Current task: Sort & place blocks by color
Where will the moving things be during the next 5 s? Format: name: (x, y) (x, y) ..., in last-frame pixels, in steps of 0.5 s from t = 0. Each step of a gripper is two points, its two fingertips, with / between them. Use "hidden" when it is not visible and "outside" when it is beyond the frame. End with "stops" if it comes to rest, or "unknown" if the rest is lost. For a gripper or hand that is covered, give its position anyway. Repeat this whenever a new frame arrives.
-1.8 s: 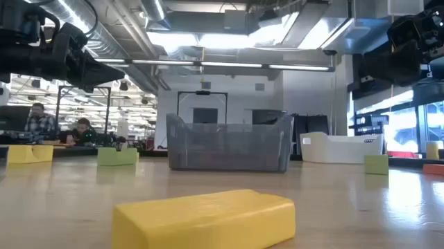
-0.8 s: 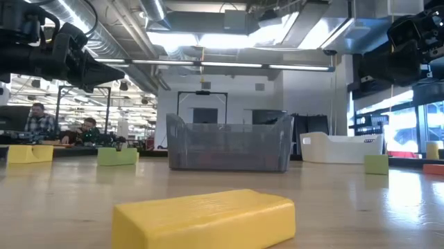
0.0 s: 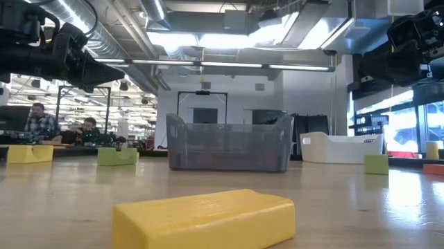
robot's left gripper: (124, 76)/(124, 76) (124, 76)/(124, 76) (115, 59)/(115, 59) (102, 58)/(102, 58) (111, 56)/(111, 56) (105, 64)/(108, 61) (94, 75)/(103, 71) (94, 75)/(103, 71) (94, 74)/(104, 71) (94, 81)/(115, 75) (117, 92)/(127, 86)

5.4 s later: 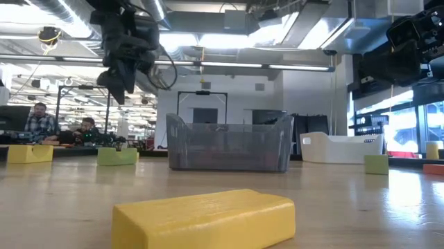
green arch block: (117, 156) (117, 156) (117, 156) (117, 156) (117, 156) (120, 156) (120, 141) hidden hidden hidden hidden
robot's left gripper: (122, 104)/(131, 94) (118, 103)/(125, 91) (106, 102)/(125, 97) (105, 128)/(125, 125) (99, 155)/(119, 159) (102, 163)/(115, 167) (104, 157)/(112, 159) (68, 77)/(69, 67) outside outside outside

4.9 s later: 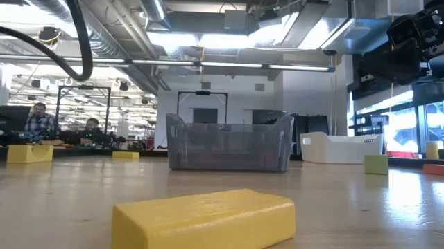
robot's left gripper: outside outside outside (77, 54)/(88, 44) (95, 62)/(105, 55) (97, 63)/(106, 56) (97, 63)/(106, 57) (98, 62)/(107, 56) (98, 62)/(107, 56) (102, 62)/(111, 57) (95, 61)/(96, 54)
robot's right gripper: (359, 62)/(359, 63) (359, 60)/(358, 61) (354, 23)/(354, 23) (341, 43)/(341, 44) (323, 47)/(323, 48) (312, 67)/(314, 70) (296, 83)/(301, 89) (295, 103)/(300, 108) (313, 94)/(315, 103) (362, 110)/(365, 118) (361, 110)/(365, 118)

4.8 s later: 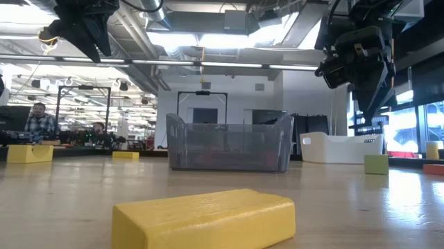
green cube block: (376, 165) (376, 165) (376, 165) (376, 165) (376, 165) (376, 165) (376, 165) (376, 165) (376, 165) (376, 165) (366, 156)
robot's left gripper: (99, 62)/(108, 56) (98, 51)/(89, 38) (97, 50)/(87, 37) (97, 50)/(87, 37) (97, 50)/(87, 37) (97, 50)/(87, 37) (98, 50)/(86, 38) (102, 50)/(87, 40) stops
robot's right gripper: (362, 110)/(365, 118) (362, 110)/(364, 118) (359, 109)/(361, 117) (356, 110)/(359, 117) (361, 111)/(363, 123) (361, 109)/(363, 125) (361, 112)/(361, 126) (369, 119)/(369, 130) (382, 155)/(377, 158) (379, 177)/(378, 176) (358, 162)/(358, 163)

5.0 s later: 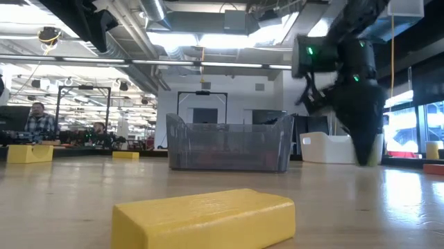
green cube block: (366, 156) (287, 98) (255, 58) (239, 44) (235, 42) (236, 43) (234, 42) (232, 40) stops
robot's left gripper: (103, 51)/(89, 42) (129, 34)/(120, 21) (164, 13)/outside (192, 24)/(200, 9) (221, 30)/(229, 13) (223, 29)/(228, 20) (220, 30)/(221, 29) (220, 30)/(222, 29) (221, 29)/(222, 28) (220, 30)/(222, 29) (224, 35)/(225, 35)
robot's right gripper: (358, 162)/(358, 163) (279, 102)/(280, 103) (246, 63)/(248, 61) (229, 45)/(232, 42) (229, 45)/(231, 42) (229, 48)/(229, 46) (228, 47)/(228, 46) (225, 43)/(224, 42) (224, 42)/(223, 41) (220, 36)/(220, 36) (221, 37)/(220, 37)

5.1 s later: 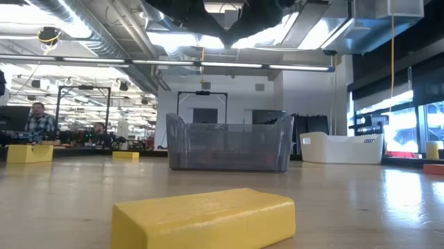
green cube block: (231, 39) (233, 41) (232, 41) (229, 33) (225, 31) (224, 33) (221, 40) (216, 30) (211, 21) stops
robot's left gripper: (225, 38)/(226, 38) (226, 39)/(227, 39) (227, 38)/(228, 38) (211, 10)/(212, 10) outside (181, 2)/(183, 0) (188, 6)/outside outside (190, 6)/outside (190, 5)/outside (188, 10)/outside
robot's right gripper: (222, 39)/(221, 39) (224, 41)/(223, 41) (223, 40)/(222, 41) (222, 37)/(221, 37) (220, 32)/(219, 33) (219, 35)/(217, 36) (215, 43)/(213, 42) (213, 40)/(211, 39) (205, 23)/(203, 22) stops

